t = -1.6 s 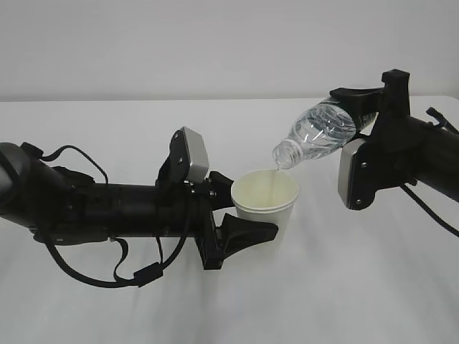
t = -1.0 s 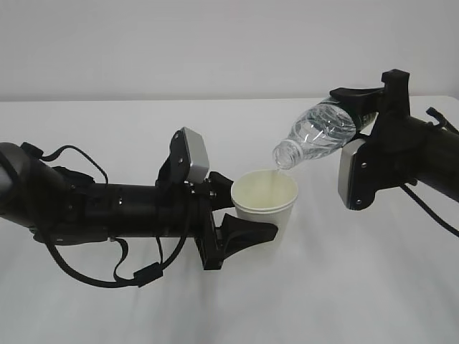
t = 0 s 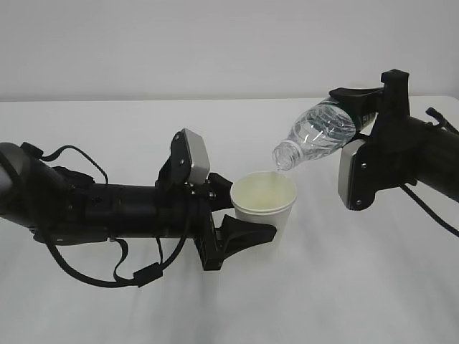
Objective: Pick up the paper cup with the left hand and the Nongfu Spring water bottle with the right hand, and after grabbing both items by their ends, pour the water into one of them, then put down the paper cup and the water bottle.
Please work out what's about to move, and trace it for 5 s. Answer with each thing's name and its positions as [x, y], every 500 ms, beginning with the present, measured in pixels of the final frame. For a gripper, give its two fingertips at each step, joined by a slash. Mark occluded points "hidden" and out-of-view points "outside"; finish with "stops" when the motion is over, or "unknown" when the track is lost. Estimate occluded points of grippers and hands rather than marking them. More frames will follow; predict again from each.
white paper cup: [263, 209] [267, 211] [269, 213] [269, 213] [269, 213] [269, 213] [269, 213] [270, 213] [270, 212] [271, 212] [272, 216]
robot's left gripper: [263, 205]/[276, 233] [269, 209]/[281, 238] [269, 209]/[281, 237] [269, 208]/[281, 237] [268, 209]/[280, 237] [268, 209]/[280, 237] [269, 208]/[281, 237] [269, 208]/[281, 237] [269, 208]/[281, 237] [271, 206]/[283, 235] [272, 210]/[283, 240]

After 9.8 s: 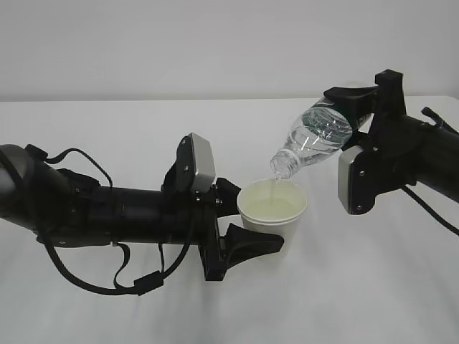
clear plastic water bottle: [324, 130] [324, 128] [323, 121] [326, 115] [331, 106] [342, 96] [352, 90] [361, 85] [373, 79] [382, 74] [392, 69]
robot's right gripper: [328, 124]/[329, 95] [328, 124]/[328, 94] [326, 119]/[330, 88] [324, 115]/[332, 83] [327, 111]/[338, 78] [337, 112]/[353, 80] [345, 106]/[366, 78] [346, 104]/[368, 78] [353, 100]/[378, 77] [358, 97]/[385, 77] [364, 94]/[393, 78]

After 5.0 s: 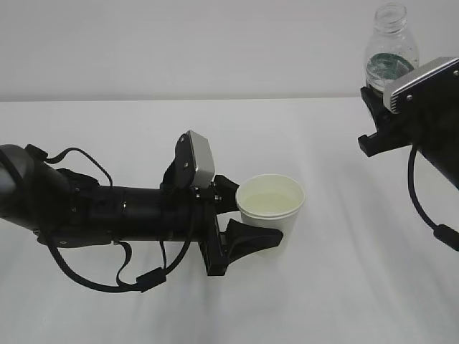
white paper cup: [270, 213] [270, 213] [270, 213] [270, 211] [267, 201] [258, 176] [244, 154] [216, 140] [188, 126] [157, 118] [126, 113]
clear plastic water bottle: [392, 68] [405, 66] [413, 67] [417, 72] [417, 76] stops
robot's left gripper: [270, 208]/[282, 237] [270, 208]/[282, 237] [270, 208]/[282, 237] [270, 208]/[282, 237] [267, 198]/[281, 225] [257, 174]/[275, 198] [246, 154]/[266, 173] [225, 142]/[246, 157] [190, 129]/[211, 141] [158, 120]/[179, 130] [128, 116]/[150, 124]
robot's right gripper: [365, 94]/[394, 78] [375, 91]/[406, 79] [380, 92]/[411, 84] [384, 101]/[414, 96] [384, 102]/[414, 98] [383, 105]/[413, 100] stops

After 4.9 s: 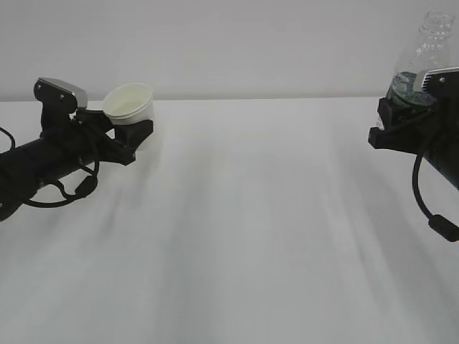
white paper cup: [131, 114] [102, 109] [77, 106] [65, 111] [63, 123] [61, 134] [60, 141] stops
robot's left gripper: [132, 116]/[154, 125] [104, 111]/[127, 118] [75, 108]/[99, 113] [65, 115]/[89, 118] [68, 139]/[92, 141] [57, 144]/[82, 146] [54, 146]/[79, 147] [53, 156]/[84, 157] [46, 158]/[79, 159] [37, 160]/[72, 162] [56, 148]/[90, 153]

